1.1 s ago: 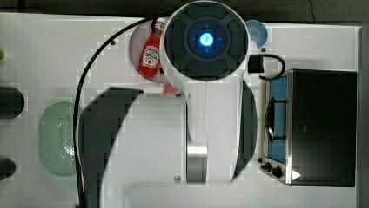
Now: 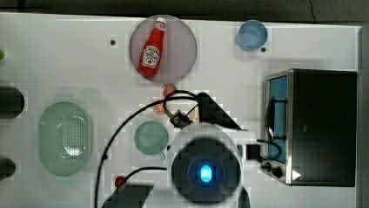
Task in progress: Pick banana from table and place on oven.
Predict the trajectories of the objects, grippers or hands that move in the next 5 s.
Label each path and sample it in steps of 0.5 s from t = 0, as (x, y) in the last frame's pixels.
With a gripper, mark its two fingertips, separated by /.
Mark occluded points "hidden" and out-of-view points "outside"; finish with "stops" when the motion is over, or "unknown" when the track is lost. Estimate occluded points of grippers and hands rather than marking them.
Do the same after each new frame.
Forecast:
peeled toy banana: (194, 121) hidden hidden (194, 121) hidden hidden hidden (220, 94) (252, 98) (321, 107) (335, 118)
robot gripper: (180, 144)/(217, 144) (181, 125)/(210, 126) (183, 116)/(207, 118) (186, 117)/(207, 119) (185, 121)/(205, 122) (191, 120)/(201, 121) (201, 112)/(213, 113) (210, 103)/(226, 104) (246, 100)/(262, 102) (315, 107)/(329, 111) (329, 118)/(341, 122)

